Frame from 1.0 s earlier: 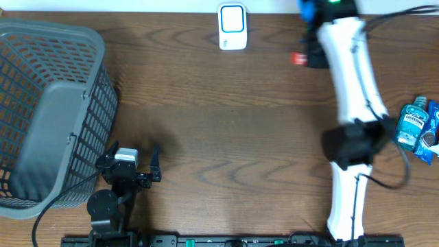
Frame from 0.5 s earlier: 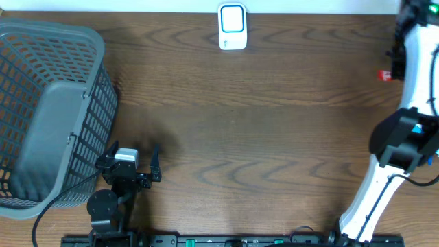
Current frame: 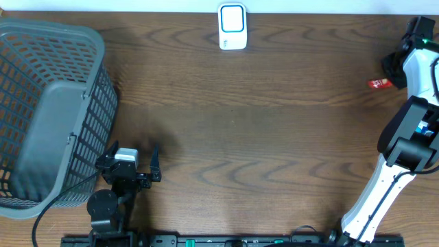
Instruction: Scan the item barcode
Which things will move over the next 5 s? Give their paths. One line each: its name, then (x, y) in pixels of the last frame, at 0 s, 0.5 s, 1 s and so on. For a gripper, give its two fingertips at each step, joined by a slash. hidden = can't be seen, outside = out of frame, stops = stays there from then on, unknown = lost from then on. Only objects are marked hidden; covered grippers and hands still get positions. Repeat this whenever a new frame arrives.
robot's left gripper: (120, 140)/(156, 145) (120, 140)/(156, 145) (120, 140)/(156, 145) (120, 140)/(156, 145) (120, 140)/(156, 145) (120, 140)/(156, 145) (120, 140)/(156, 145) (120, 140)/(156, 145) (120, 140)/(156, 145) (108, 141)/(144, 138) (116, 139)/(152, 140)
robot's right gripper: (395, 75)/(397, 78) (376, 65)/(398, 79) (419, 46)/outside (426, 115)/outside (386, 172)/outside (332, 134)/(381, 126) (320, 138)/(360, 136) (324, 139)/(364, 140) stops

